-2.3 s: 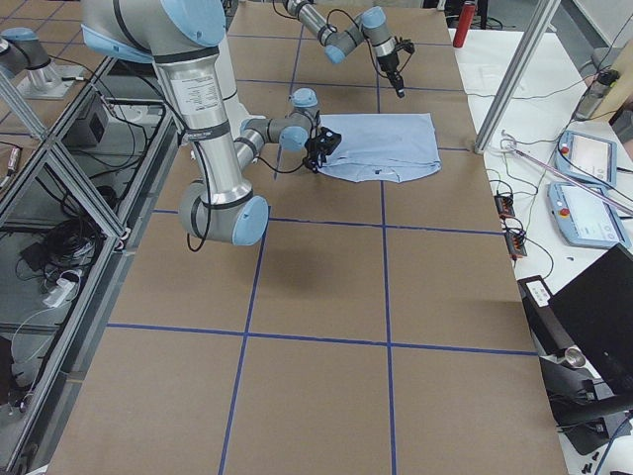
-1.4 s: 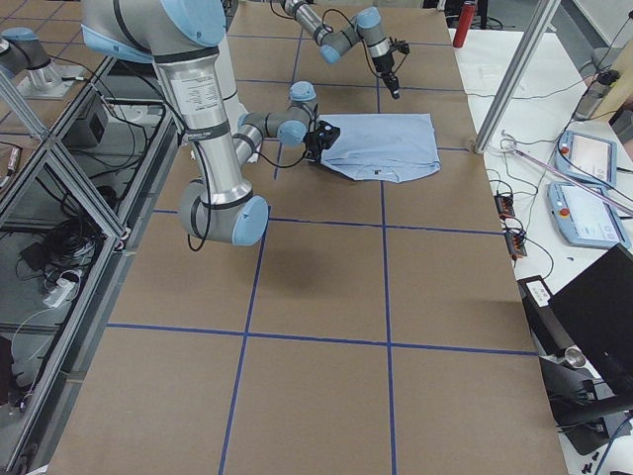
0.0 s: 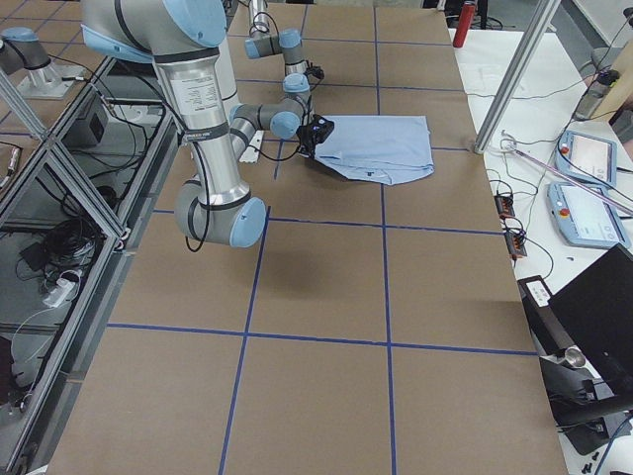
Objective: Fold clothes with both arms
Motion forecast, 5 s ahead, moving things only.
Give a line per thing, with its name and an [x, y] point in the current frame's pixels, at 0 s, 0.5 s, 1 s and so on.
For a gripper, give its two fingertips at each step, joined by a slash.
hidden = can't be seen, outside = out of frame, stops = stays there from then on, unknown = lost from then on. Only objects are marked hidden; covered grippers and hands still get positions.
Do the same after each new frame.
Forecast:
light blue shirt: [373, 148] [373, 148] [373, 148] [373, 148] [366, 149] [359, 150] [352, 151] [353, 152] [358, 153] [363, 153] [368, 154]
robot's left gripper: [305, 117]/[309, 121] [304, 118]/[308, 121] [303, 119]/[306, 122] [304, 121]/[304, 121] [302, 114]/[302, 114] [286, 87]/[286, 87] [316, 82]/[317, 82] [358, 91]/[358, 91] [393, 105]/[394, 106] [409, 96]/[412, 100] [400, 68]/[402, 71]
robot's right gripper: [313, 157]/[312, 158] [313, 158]/[312, 158] [313, 158]/[312, 159] [313, 158]/[312, 159] [308, 156]/[308, 157] [288, 138]/[287, 139] [324, 131]/[323, 132] [358, 145]/[357, 145] [394, 162]/[393, 163] [428, 154]/[421, 169] [433, 178]/[425, 200]

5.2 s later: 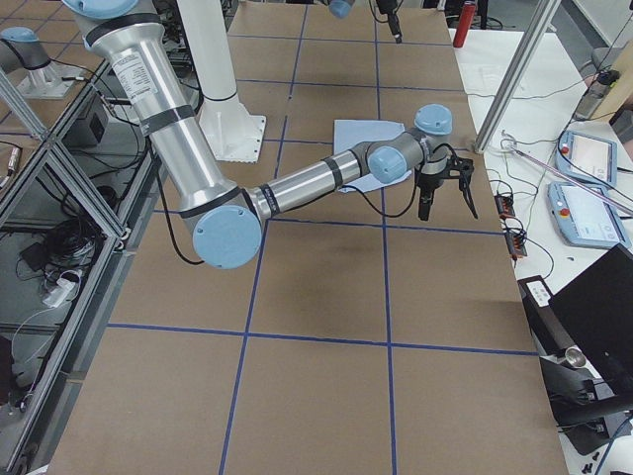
robot's left gripper: [399, 42]/[399, 47] outside outside outside outside outside outside stops
robot's right gripper: [429, 194]/[424, 218] [392, 238]/[390, 266] [356, 250]/[352, 281] [350, 252]/[345, 283] [341, 256]/[336, 286] [332, 265]/[328, 295] stops

